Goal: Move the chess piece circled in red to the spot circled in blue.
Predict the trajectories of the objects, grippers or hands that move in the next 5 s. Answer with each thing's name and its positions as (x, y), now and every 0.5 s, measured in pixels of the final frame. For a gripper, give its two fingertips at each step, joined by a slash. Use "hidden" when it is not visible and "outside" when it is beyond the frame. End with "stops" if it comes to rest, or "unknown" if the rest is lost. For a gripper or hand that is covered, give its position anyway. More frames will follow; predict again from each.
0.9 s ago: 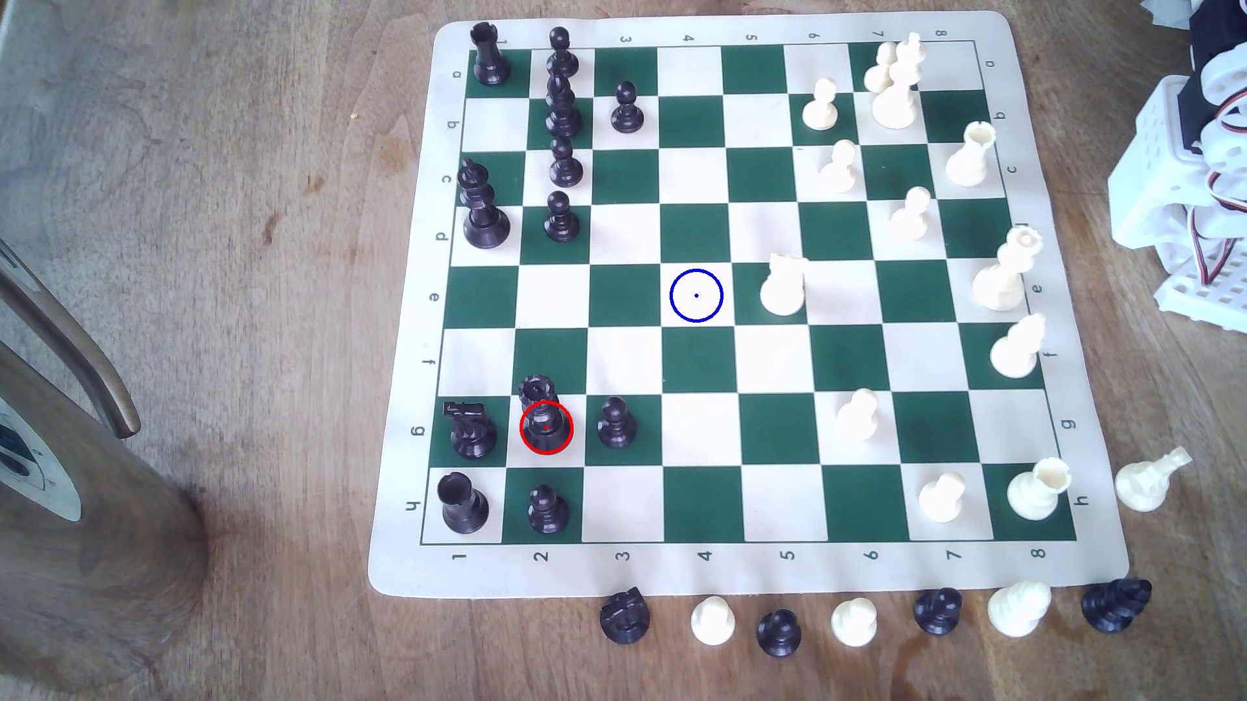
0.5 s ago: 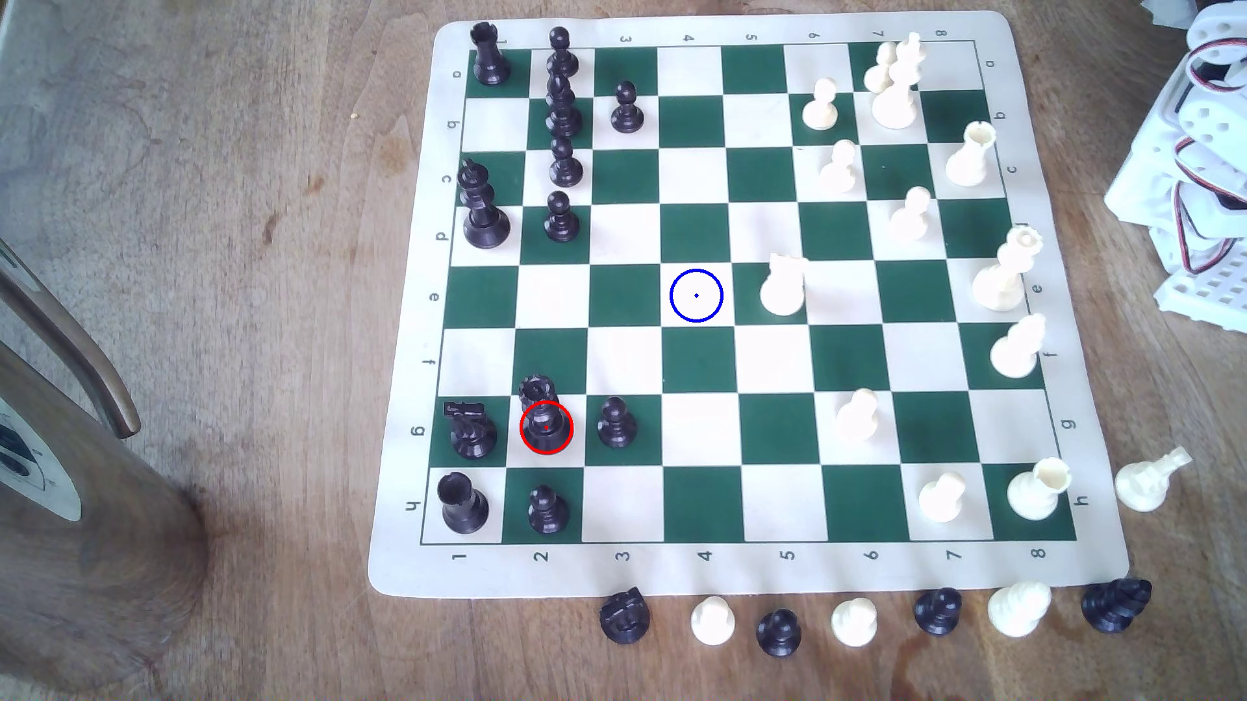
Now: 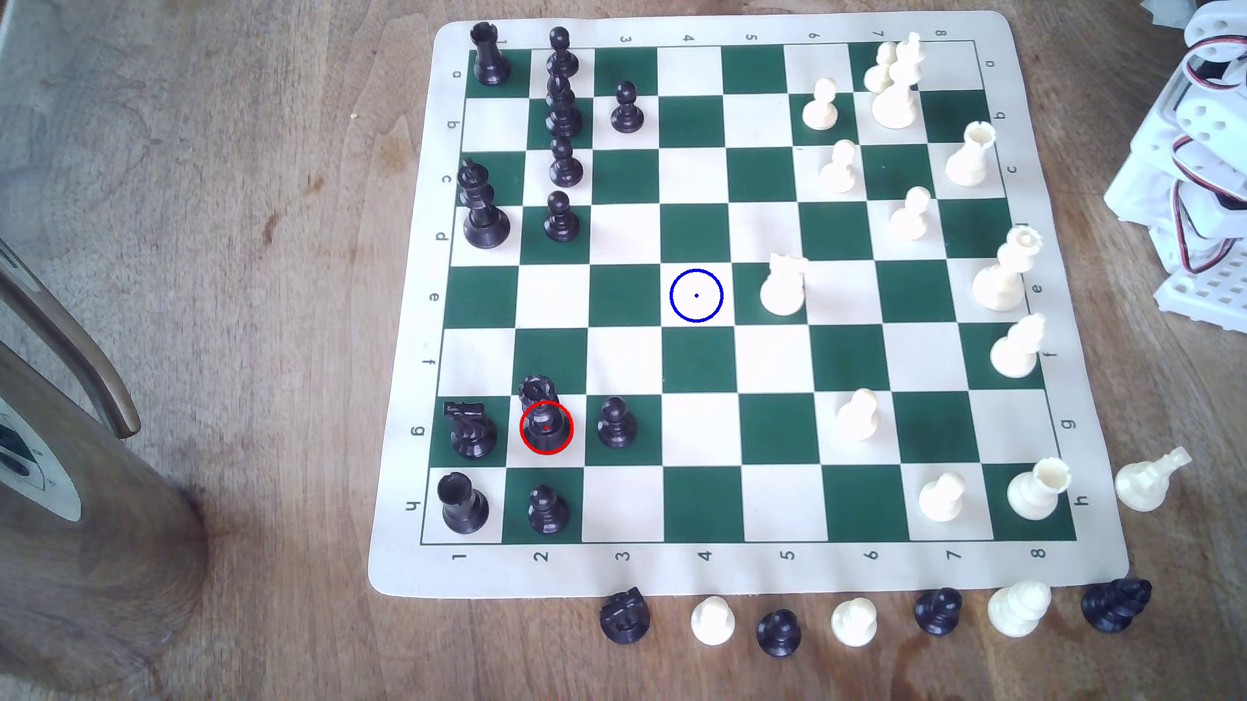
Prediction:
black chess king: (544, 415) (544, 415) (544, 415) (544, 415) (544, 415) (544, 415) (544, 415) (544, 415) (544, 415) (544, 415) (579, 338)
gripper: outside outside (877, 82)/(877, 81) (697, 255)/(694, 247) (556, 341)/(551, 308) (538, 364)/(537, 330) (516, 383)/(514, 345) (518, 394)/(517, 356) (517, 397)/(516, 360) (522, 405)/(521, 367) (520, 402)/(520, 391)

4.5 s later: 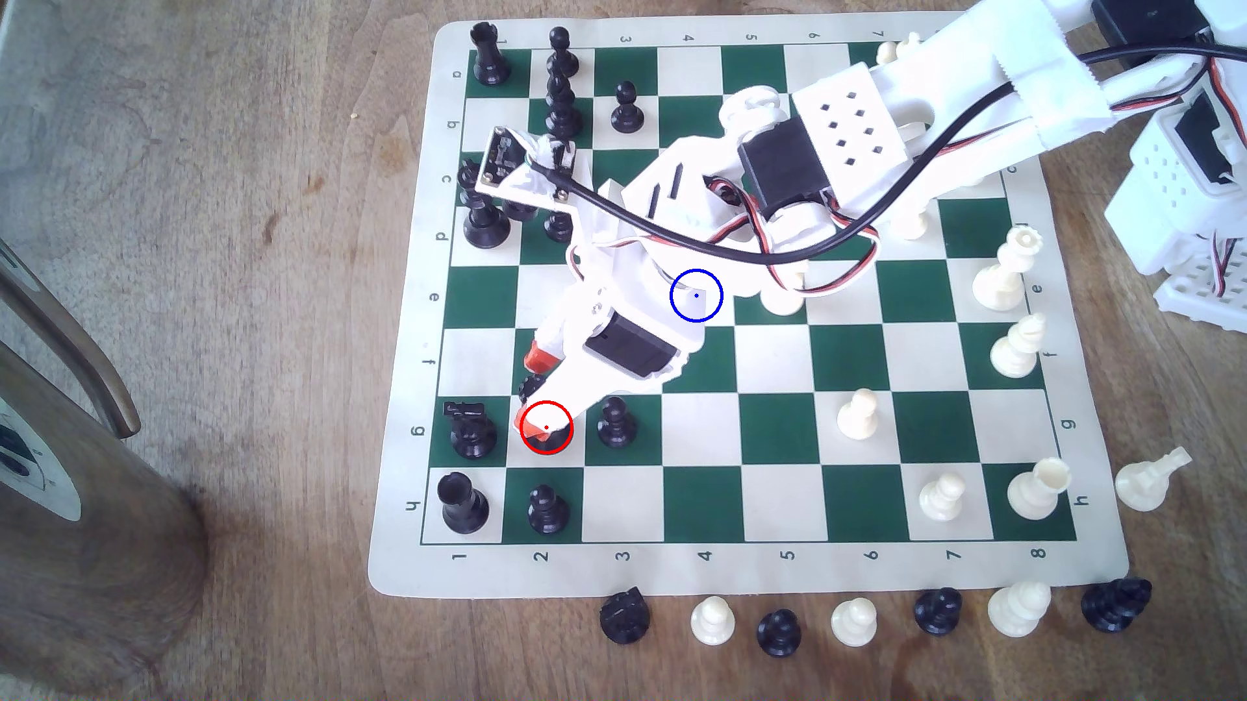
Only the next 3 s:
black chess king: (544, 415) (579, 338) (614, 260) (649, 183) (665, 216) (681, 248) (694, 275)
gripper: (522, 405)/(521, 367) (520, 402)/(520, 391) (489, 247)/(489, 235) (631, 166)/(632, 155) (671, 236)/(671, 225) (663, 260)/(663, 249) (663, 260)/(664, 250)

